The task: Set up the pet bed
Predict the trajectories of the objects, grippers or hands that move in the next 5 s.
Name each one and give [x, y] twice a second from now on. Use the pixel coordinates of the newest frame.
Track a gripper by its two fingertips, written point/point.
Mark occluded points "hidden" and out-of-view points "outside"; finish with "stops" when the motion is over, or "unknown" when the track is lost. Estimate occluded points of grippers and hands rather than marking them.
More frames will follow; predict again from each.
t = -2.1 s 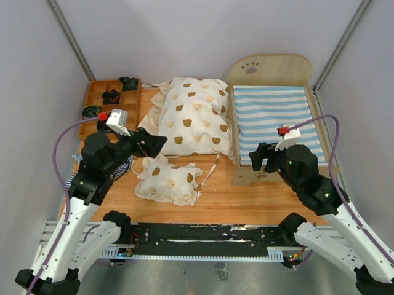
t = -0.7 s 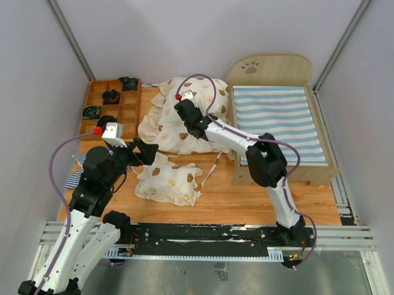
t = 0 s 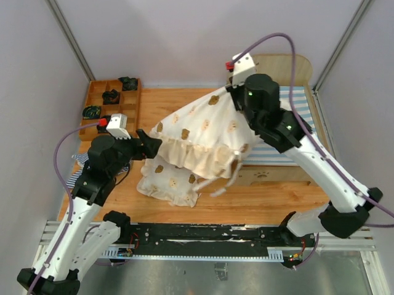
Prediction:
large bear-print cushion: [212, 132] [278, 117] [324, 108] [335, 108] [330, 112] [326, 118] [316, 113] [311, 90] [288, 84] [254, 90] [251, 93]
wooden pet bed with striped base: [277, 122] [277, 122] [277, 122] [277, 122] [273, 122] [259, 123] [254, 123] stops
robot's left gripper: [144, 140]/[161, 140] [176, 134]/[188, 132] [215, 125]/[226, 122] [228, 134]/[240, 131] [229, 130]/[230, 129] [213, 129]/[215, 129] [200, 127]/[210, 128] [189, 120]/[203, 118] [196, 100]/[211, 98] [191, 125]/[204, 121] [196, 128]/[209, 125]
robot's right gripper: [237, 86]/[238, 86] [313, 72]/[315, 72] [347, 61]/[348, 61] [376, 64]/[377, 64] [363, 71]/[364, 71] [355, 77]/[357, 77] [335, 73]/[336, 73] [328, 47]/[329, 47] [295, 9]/[296, 9] [267, 91]/[267, 90] [269, 102]/[269, 102]

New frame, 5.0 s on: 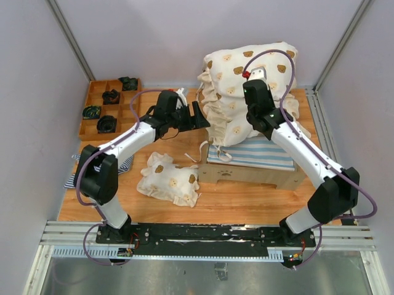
large bear-print cushion: [251, 93] [250, 96] [257, 119] [256, 128] [256, 128] [256, 128] [252, 122] [249, 119] [249, 119] [249, 119] [245, 118]
robot's left gripper: [197, 128]/[210, 125] [207, 129]/[214, 127] [214, 121]/[214, 121] [208, 131]/[208, 131] [206, 139]/[206, 139] [206, 140]/[206, 140] [206, 134]/[206, 134] [203, 137]/[204, 136] [197, 132]/[208, 131] [203, 139]/[211, 137] [206, 143]/[212, 140]
robot's right gripper: [269, 102]/[270, 102] [269, 108]/[270, 108] [282, 108]/[283, 108] [276, 129]/[281, 128] [263, 108]/[281, 107] [257, 108]/[258, 108] [257, 83]/[257, 83] [250, 91]/[255, 89] [273, 110]/[289, 116] [279, 156]/[289, 169] [265, 169]/[271, 178]

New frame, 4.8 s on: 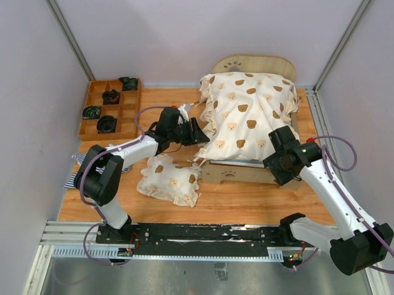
large bear-print cushion: [249, 119] [241, 118] [224, 123] [208, 121] [208, 118] stops
wooden pet bed with striped base: [255, 124] [248, 122] [230, 124] [213, 122] stops
robot's left gripper: [204, 142]/[210, 140] [201, 142]/[212, 138] [175, 128]/[191, 126] [171, 138]/[186, 138] [180, 147]/[193, 146] [177, 151]/[191, 150] [170, 155]/[184, 152] [170, 157]/[184, 154] [171, 159]/[184, 156] [172, 158]/[185, 155] [181, 160]/[192, 159]
robot's right gripper: [268, 168]/[276, 179] [270, 169]/[271, 172] [274, 164]/[277, 167] [269, 144]/[272, 146] [267, 133]/[274, 137] [260, 127]/[271, 127] [225, 163]/[232, 154] [221, 172]/[225, 166] [221, 170]/[223, 168] [221, 168]/[222, 166] [219, 164]/[228, 159]

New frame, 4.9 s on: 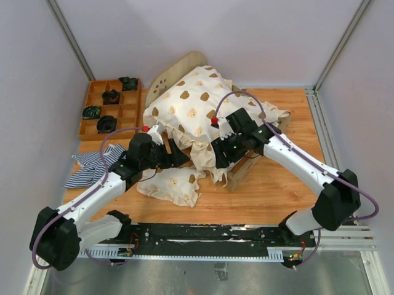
large bear-print cushion: [208, 117] [208, 117] [208, 117] [213, 117] [215, 115] stops
robot's left gripper: [178, 160]/[190, 158] [198, 169]/[206, 170] [210, 177]/[218, 179] [223, 170]/[223, 170] [229, 157]/[229, 157] [232, 149]/[232, 149] [232, 147]/[232, 147] [231, 141]/[231, 141] stops
robot's right gripper: [217, 166]/[226, 161] [223, 172]/[230, 169] [238, 164]/[243, 164] [255, 156]/[262, 156] [244, 165]/[253, 164] [229, 166]/[237, 166] [229, 163]/[237, 161] [229, 171]/[234, 161] [227, 168]/[227, 157] [235, 161]/[235, 160] [238, 151]/[238, 150]

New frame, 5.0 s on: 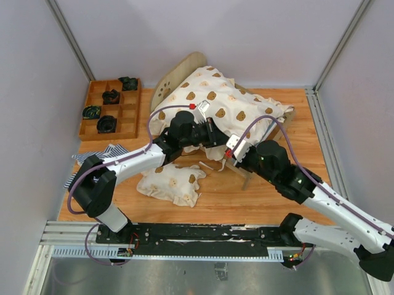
large bear-print cushion: [215, 112] [215, 112] [215, 112] [215, 113] [216, 113] [217, 114] [219, 113] [221, 111] [222, 111] [223, 114] [222, 118]
robot's left gripper: [232, 140]/[232, 140] [232, 140]/[232, 140] [232, 140]/[232, 140] [233, 141]/[233, 141] [232, 142]/[232, 142] [233, 142]/[233, 142] [232, 147]/[232, 147] [242, 138]/[242, 138] [244, 137]/[244, 137] [236, 137]/[242, 139] [235, 164]/[240, 171]
robot's right gripper: [238, 151]/[238, 150] [245, 139]/[245, 139] [242, 150]/[242, 150] [245, 160]/[252, 156] [265, 151]/[274, 153] [266, 151]/[277, 155] [267, 147]/[270, 149] [281, 134]/[285, 135] [273, 146]/[282, 149] [276, 156]/[278, 157] [276, 156]/[279, 157]

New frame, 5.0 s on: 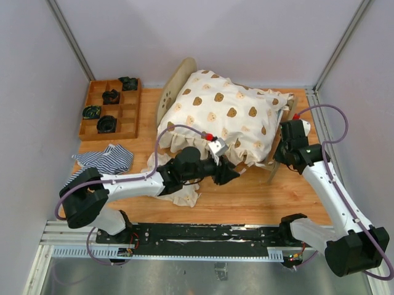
large bear-print cushion: [222, 118] [218, 118] [215, 118] [212, 119] [209, 120] [207, 120] [206, 116] stops
wooden pet bed with striped base: [225, 118] [222, 118] [219, 118] [216, 119] [215, 120] [212, 118] [211, 115] stops
robot's left gripper: [235, 167]/[240, 174] [248, 180]/[251, 186] [253, 177]/[256, 182] [259, 172]/[262, 178] [265, 172]/[266, 175] [257, 186]/[257, 186] [254, 190]/[254, 190] [256, 190]/[256, 190] [254, 186]/[254, 186] [246, 174]/[246, 174] [242, 169]/[242, 169]
robot's right gripper: [276, 156]/[278, 157] [274, 154]/[276, 155] [273, 155]/[276, 156] [274, 153]/[276, 155] [273, 154]/[276, 155] [269, 151]/[271, 152] [269, 147]/[272, 148] [265, 131]/[275, 134] [265, 155]/[274, 156] [254, 165]/[260, 162] [253, 168]/[257, 169]

